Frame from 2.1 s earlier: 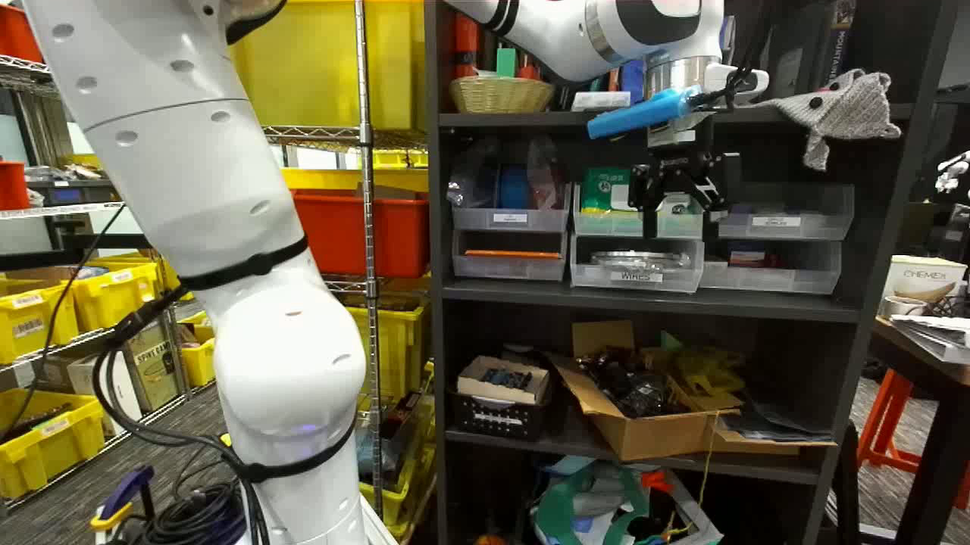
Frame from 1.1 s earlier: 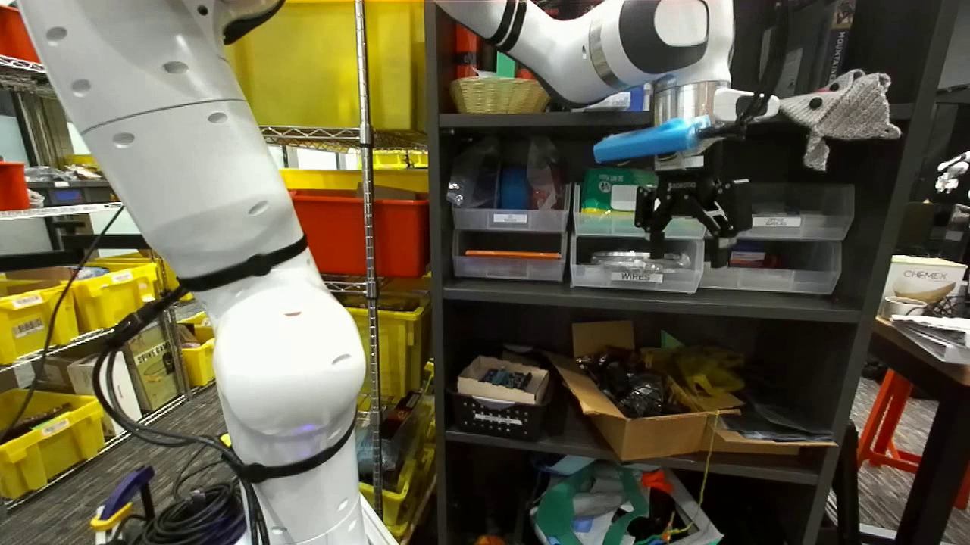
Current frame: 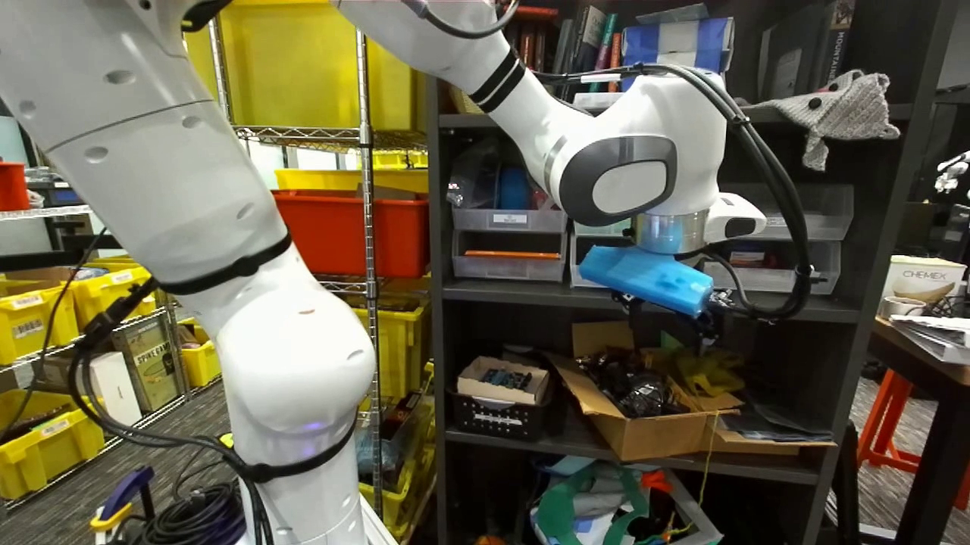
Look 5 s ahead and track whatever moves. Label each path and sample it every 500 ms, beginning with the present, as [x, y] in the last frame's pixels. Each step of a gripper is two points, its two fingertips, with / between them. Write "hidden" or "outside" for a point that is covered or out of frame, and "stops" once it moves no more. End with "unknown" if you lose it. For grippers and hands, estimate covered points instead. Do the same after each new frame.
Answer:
gripper: [697, 355]/[638, 331] [681, 388]/[624, 355] [668, 424]/[609, 388] [605, 384]/[556, 353] [573, 345]/[526, 321] [564, 331]/[520, 305] [563, 273]/[528, 244] [550, 230]/[523, 201] [552, 236]/[529, 204] [568, 273]/[560, 231] [557, 274]/[565, 229]

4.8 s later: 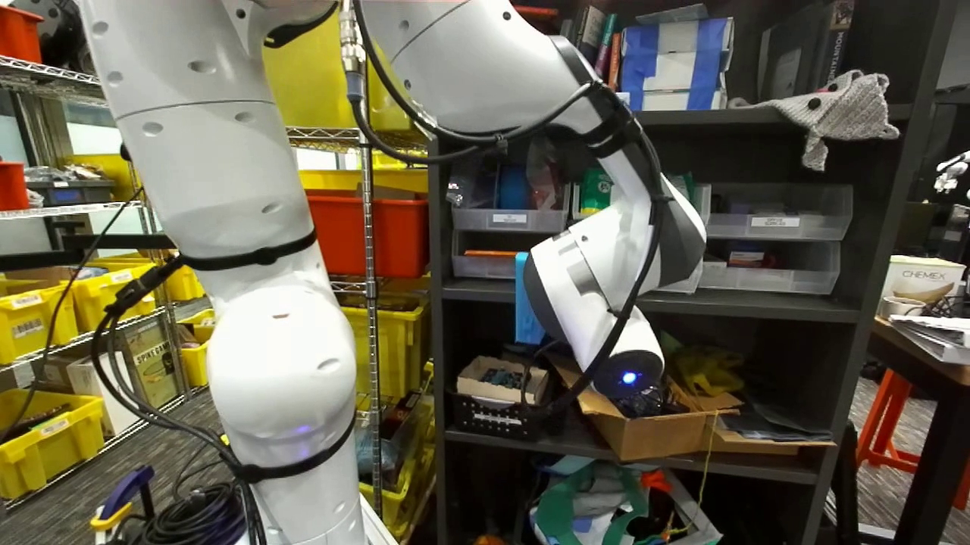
gripper: [565, 276]/[569, 231] [555, 273]/[564, 228] [569, 274]/[582, 228] [572, 245]/[582, 196] [558, 189]/[564, 137] [542, 157]/[548, 101] [552, 161]/[564, 107] [549, 144]/[562, 91] [540, 126]/[551, 75] [541, 134]/[554, 84] [544, 115]/[570, 70]

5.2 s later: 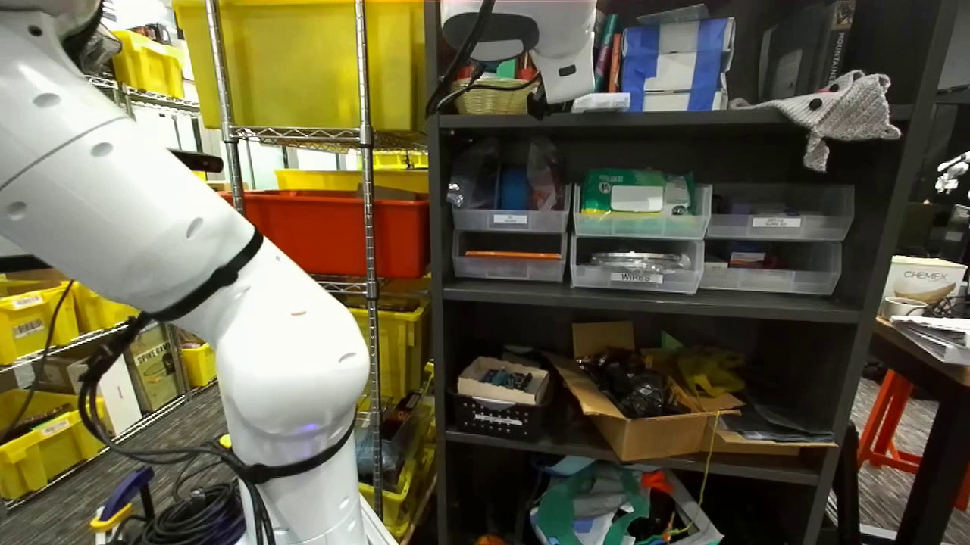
gripper: [548, 113]/[576, 71] [570, 133]/[600, 97] [586, 122]/[615, 84] [593, 115]/[620, 75] [589, 134]/[614, 95] [590, 132]/[613, 92] [593, 127]/[613, 85] [589, 128]/[604, 84] [597, 124]/[609, 83] [604, 112]/[608, 95] [608, 105]/[611, 91]

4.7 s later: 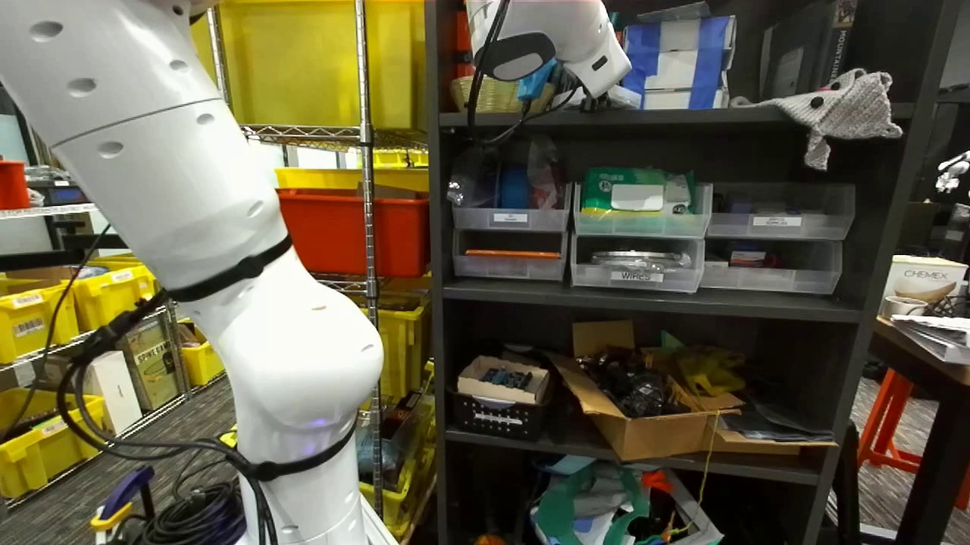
small clear plastic case: [612, 94] [613, 90] [625, 68] [642, 34] [655, 5] hidden hidden [614, 5] hidden hidden hidden
gripper: [606, 107]/[610, 92] [607, 104]/[611, 89] [612, 80]/[617, 65] [639, 44]/[646, 26] outside outside outside [608, 9]/outside outside outside outside

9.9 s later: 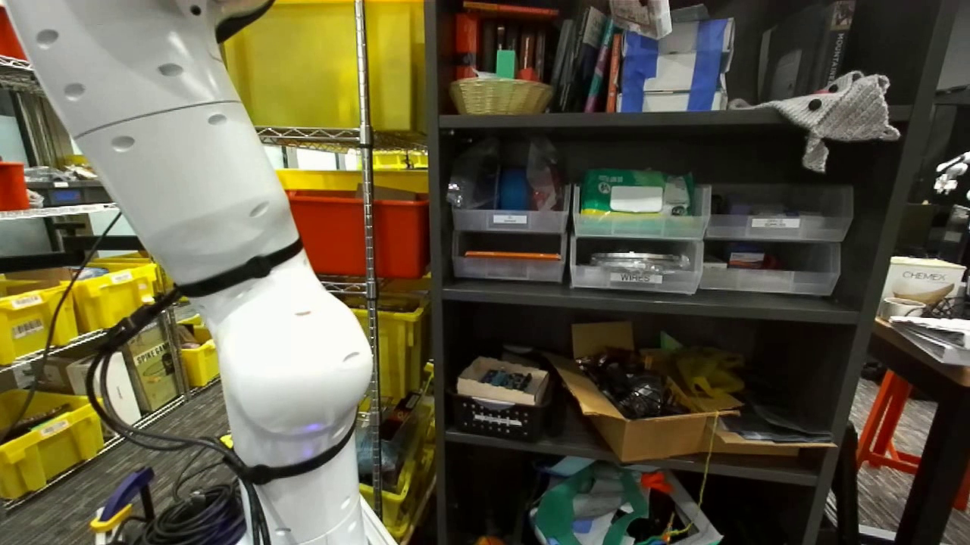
small clear plastic case: [640, 6] [630, 25] [631, 60] [631, 90] [626, 112] [622, 134] [615, 145] [609, 152] stops
gripper: [644, 2]/outside [636, 23]/[652, 17] [633, 48]/[649, 45] [641, 78]/[658, 79] [633, 100]/[649, 104] [627, 120]/[640, 127] [625, 136]/[637, 143] [619, 137]/[631, 144] [621, 141]/[631, 148] [621, 139]/[631, 146] [627, 136]/[637, 143]

